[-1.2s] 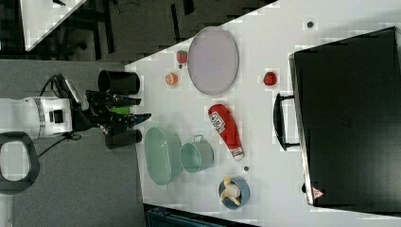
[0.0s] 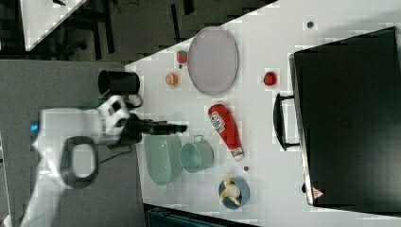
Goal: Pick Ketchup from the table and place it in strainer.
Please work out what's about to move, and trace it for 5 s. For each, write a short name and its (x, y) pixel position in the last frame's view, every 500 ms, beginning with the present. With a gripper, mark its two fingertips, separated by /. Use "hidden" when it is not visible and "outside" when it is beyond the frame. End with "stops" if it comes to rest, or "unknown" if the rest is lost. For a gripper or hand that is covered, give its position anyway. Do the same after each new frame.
red plush ketchup bottle: (226, 130) (226, 130) (226, 130) (226, 130) (221, 129) (187, 126) (160, 127) (152, 139) (144, 151) (153, 154) (163, 154)
black robot gripper: (187, 128)/(168, 122) (207, 122)/(191, 119) (224, 122)/(212, 118) (230, 124)/(218, 120) (230, 125)/(218, 122) (195, 121)/(183, 118) (167, 121)/(155, 119) (160, 136)/(150, 133) (153, 150)/(144, 147) (158, 150)/(150, 147) (154, 142)/(145, 138)

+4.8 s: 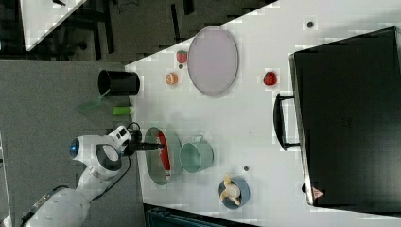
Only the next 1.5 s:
black robot gripper: (164, 146)/(157, 144) (138, 136)/(127, 129) (127, 130)/(113, 113) (133, 131)/(120, 104)

